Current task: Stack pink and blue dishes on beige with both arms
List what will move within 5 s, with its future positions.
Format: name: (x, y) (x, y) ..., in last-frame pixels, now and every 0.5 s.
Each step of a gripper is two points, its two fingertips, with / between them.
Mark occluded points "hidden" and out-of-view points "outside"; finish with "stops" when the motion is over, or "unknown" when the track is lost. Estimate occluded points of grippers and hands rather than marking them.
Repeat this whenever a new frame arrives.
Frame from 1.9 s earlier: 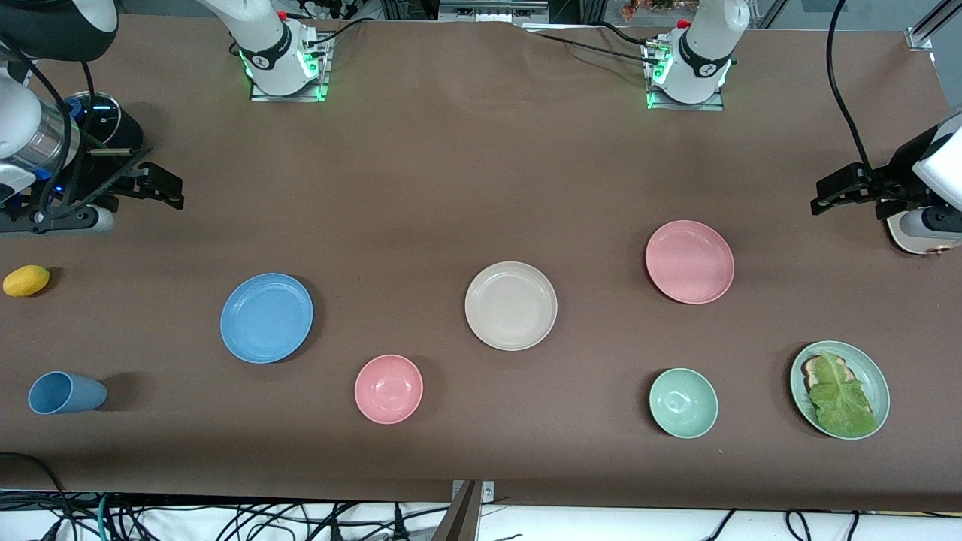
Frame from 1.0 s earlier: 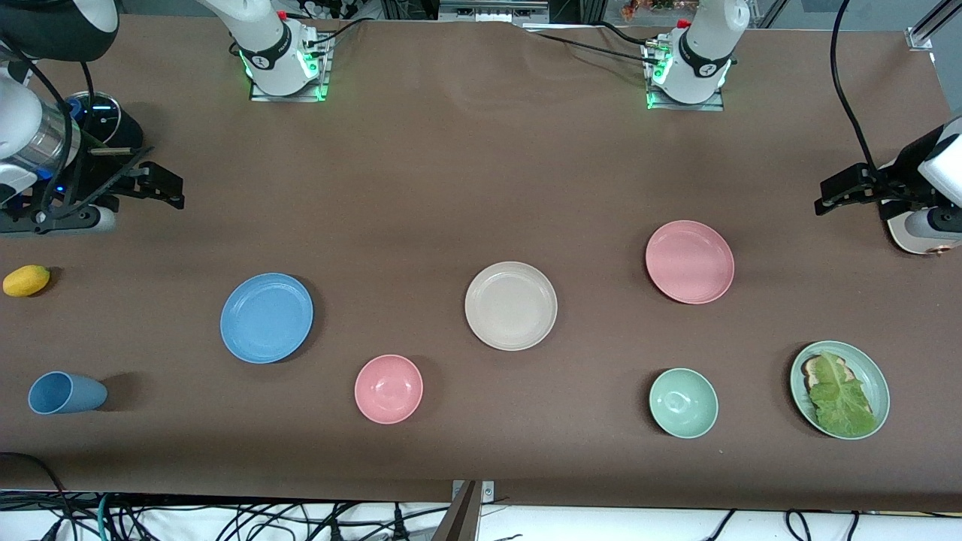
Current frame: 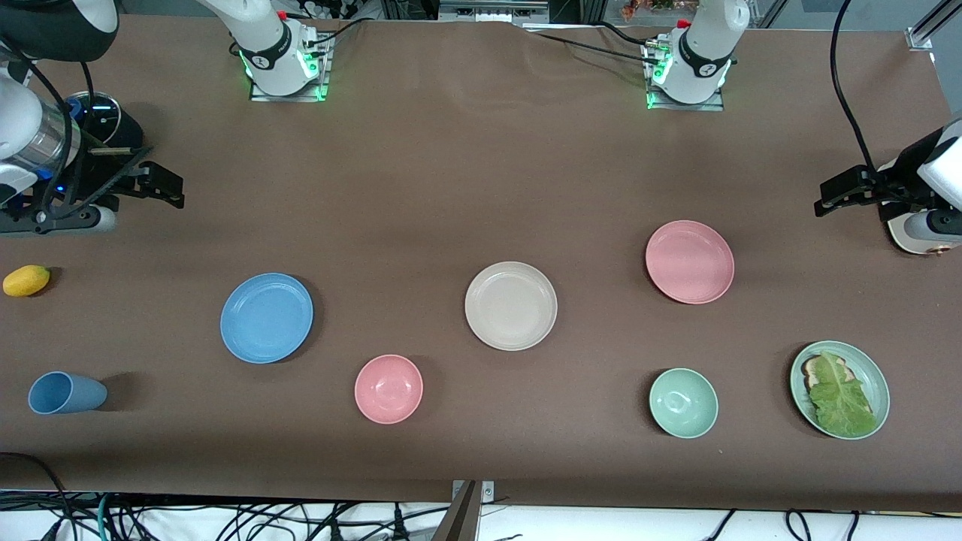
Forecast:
robot's left gripper: (818, 210)/(878, 214) (818, 210)/(878, 214) (810, 213)/(868, 218) (761, 236)/(813, 242) (743, 253)/(790, 257) (756, 275)/(797, 273) (743, 292)/(782, 293) (725, 287)/(761, 289) (707, 276)/(739, 284) (713, 272)/(745, 286) (705, 267)/(735, 281)
robot's right gripper: (119, 206)/(178, 203) (119, 206)/(178, 203) (119, 206)/(178, 203) (119, 205)/(178, 203) (119, 205)/(178, 203) (119, 206)/(178, 203) (119, 206)/(179, 204) (111, 210)/(170, 209) (110, 213)/(169, 211) (93, 218)/(151, 212) (121, 236)/(176, 229)

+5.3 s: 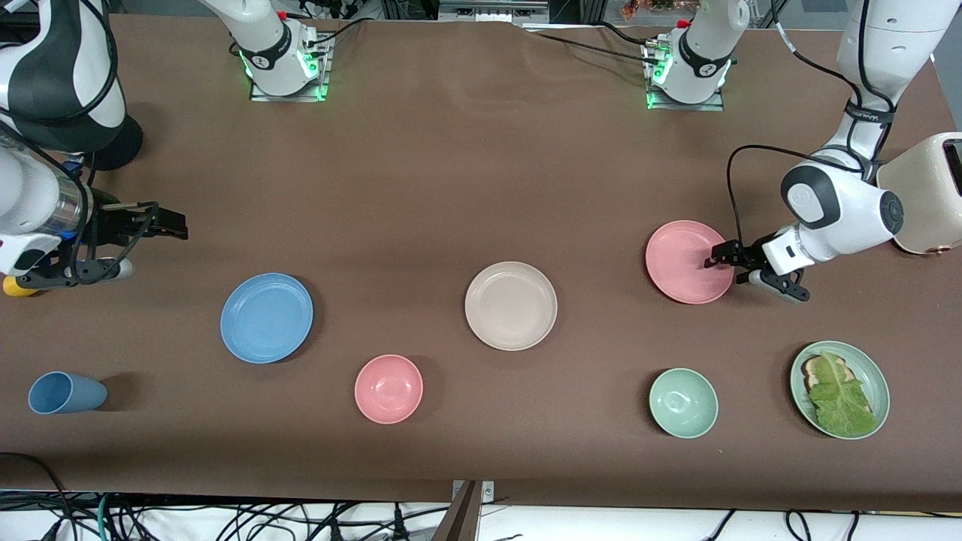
pink plate: (690, 261) (690, 261) (683, 263) (666, 267) (630, 271) (568, 275) (541, 284) (513, 293) (511, 298) stops
robot's left gripper: (707, 266)/(737, 280) (717, 270)/(733, 276) (723, 272)/(725, 273) (703, 275)/(705, 276) (670, 276)/(672, 276) (601, 272)/(603, 272) (565, 283)/(567, 283) (551, 291)/(554, 291) (549, 295)/(552, 295) (539, 300)/(562, 299) (558, 293)/(595, 295)
robot's right gripper: (129, 240)/(183, 234) (92, 241)/(152, 235) (78, 229)/(139, 224) (78, 229)/(139, 224) (79, 229)/(139, 223) (83, 230)/(142, 225) (90, 235)/(148, 230) (100, 241)/(157, 235) (104, 243)/(160, 237) (106, 244)/(162, 236) (134, 273)/(187, 265)

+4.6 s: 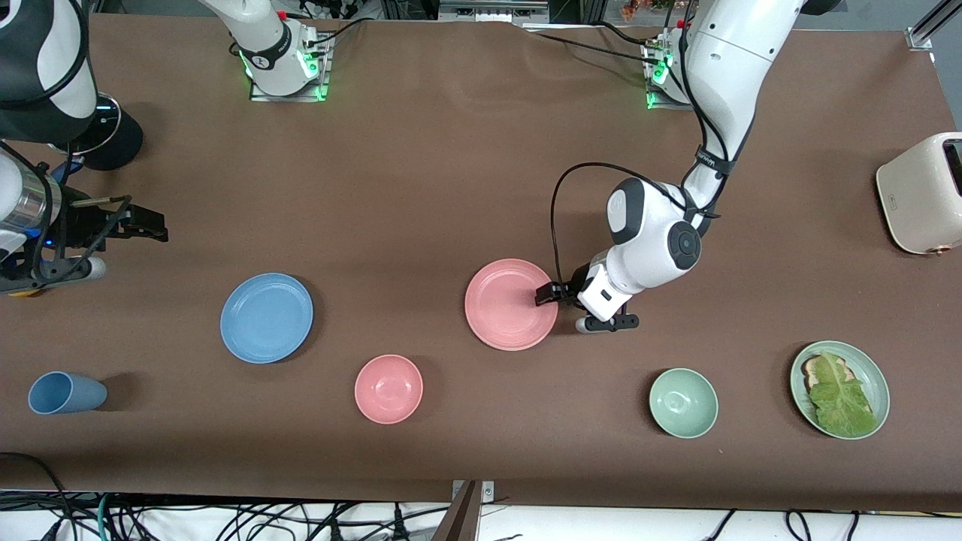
blue plate: (266, 317) (266, 317) (266, 317) (266, 317) (266, 317) (267, 317) (274, 317) (271, 320) (337, 318) (434, 315) (497, 308)
robot's left gripper: (536, 301)/(564, 301) (573, 291)/(611, 295) (635, 289)/(681, 297) (715, 289)/(765, 292) (771, 292)/(821, 289) (764, 288)/(815, 285) (786, 237)/(844, 236) (812, 208)/(876, 213) (824, 183)/(890, 189) (828, 192)/(891, 196) (825, 195)/(888, 200)
robot's right gripper: (106, 245)/(163, 236) (145, 282)/(195, 274) (171, 300)/(218, 294) (187, 318)/(229, 315) (204, 322)/(243, 319) (220, 322)/(241, 320) (230, 320)/(234, 320) (222, 322)/(224, 322) (280, 319)/(283, 319) (390, 302)/(392, 302) (464, 290)/(466, 291)

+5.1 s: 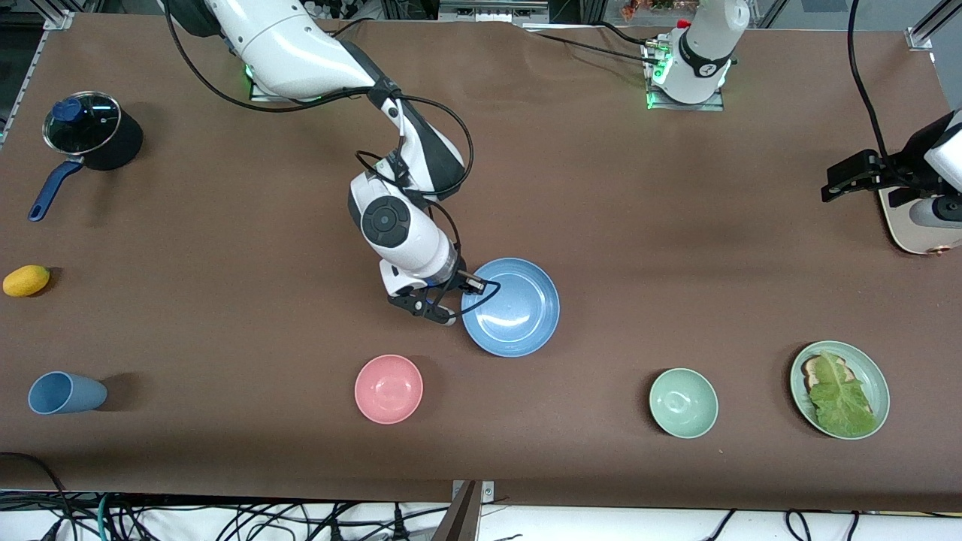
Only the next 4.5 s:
robot's right gripper: (467, 289)/(469, 290) (473, 287)/(475, 288) (469, 280)/(471, 281) (467, 275)/(469, 276) (473, 286)/(475, 287) (469, 285)/(476, 289) (395, 292)/(432, 307) (273, 283)/(323, 289) (169, 223)/(226, 221) (108, 205)/(168, 200)

